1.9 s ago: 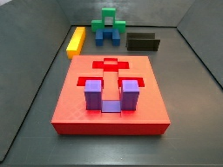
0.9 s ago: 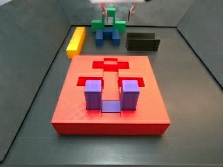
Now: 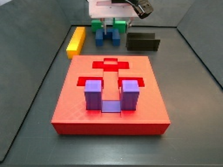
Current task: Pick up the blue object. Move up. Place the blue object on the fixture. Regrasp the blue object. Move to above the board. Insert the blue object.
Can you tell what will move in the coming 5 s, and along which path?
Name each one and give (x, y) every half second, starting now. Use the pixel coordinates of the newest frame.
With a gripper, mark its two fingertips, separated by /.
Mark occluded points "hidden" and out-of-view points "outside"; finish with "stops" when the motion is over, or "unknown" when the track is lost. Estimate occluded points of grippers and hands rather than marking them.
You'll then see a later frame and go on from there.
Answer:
blue U-shaped block: (108, 37) (108, 37) (108, 37) (108, 37) (107, 37) (105, 37) (103, 37) (103, 37) (103, 37) (103, 36) (102, 32)
gripper: (126, 32)/(106, 33) (127, 34)/(108, 35) (126, 38)/(107, 39) (125, 39)/(106, 40) (123, 41)/(104, 41) (121, 43)/(101, 43) (117, 43)/(105, 43) (115, 43)/(107, 43) (115, 42)/(106, 42) (115, 42)/(106, 42) (115, 32)/(106, 32)

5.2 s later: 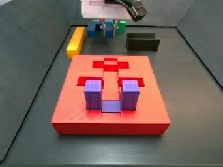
blue U-shaped block: (101, 29) (101, 29) (101, 30) (109, 25) (119, 20) (127, 21) (136, 19) (145, 14) (148, 14) (148, 22) (148, 28)
gripper: (114, 35)/(105, 35) (110, 41)/(102, 41) (112, 39)/(103, 38) (123, 28)/(113, 27) (134, 22)/(124, 22) (144, 22)/(133, 22) (153, 20)/(142, 20) (162, 4)/(150, 6) (168, 8)/(157, 10) (166, 21)/(155, 21) (164, 26)/(154, 27)

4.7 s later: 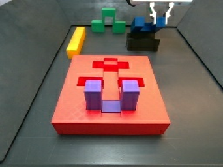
blue U-shaped block: (147, 25) (148, 29) (146, 32) (144, 35) stops
gripper: (165, 24)/(154, 24) (165, 28)/(154, 28) (163, 31)/(153, 31) (166, 34)/(144, 34) (176, 25)/(150, 25) (184, 30)/(155, 31) (191, 20)/(163, 23) (196, 8)/(167, 13) (191, 22)/(164, 24) (187, 16)/(161, 18) (188, 9)/(160, 10)

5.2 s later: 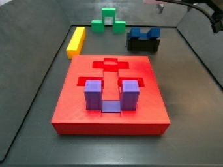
blue U-shaped block: (144, 36) (144, 36) (144, 36) (144, 36) (144, 36) (144, 36) (144, 35) (144, 34) (146, 30) (150, 20) hidden
gripper: (188, 8)/(161, 10) (181, 16)/(156, 14) (172, 20)/(149, 17) (170, 28)/(148, 26) (171, 26)/(148, 25) (166, 34)/(145, 33) (160, 34)/(150, 33) (160, 34)/(150, 33) (159, 35)/(150, 34) (162, 33)/(152, 32) outside

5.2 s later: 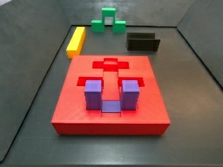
blue U-shaped block: hidden hidden hidden hidden (101, 1) (118, 0) (124, 8) (122, 24) (115, 37) (112, 43) (111, 44)
gripper: outside outside outside outside outside outside outside (147, 16)/(131, 16) (139, 31)/(123, 31) (137, 32)/(122, 32) (137, 34)/(122, 34)

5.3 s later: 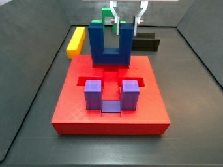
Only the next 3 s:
blue U-shaped block: (111, 45) (116, 44) (115, 43) (111, 47) (110, 52) (110, 58) (110, 63)
gripper: (134, 34)/(119, 33) (141, 32)/(125, 33) (138, 32)/(122, 32) (133, 36)/(118, 36) (132, 41)/(117, 41) (130, 48)/(116, 48) (130, 54)/(117, 54)

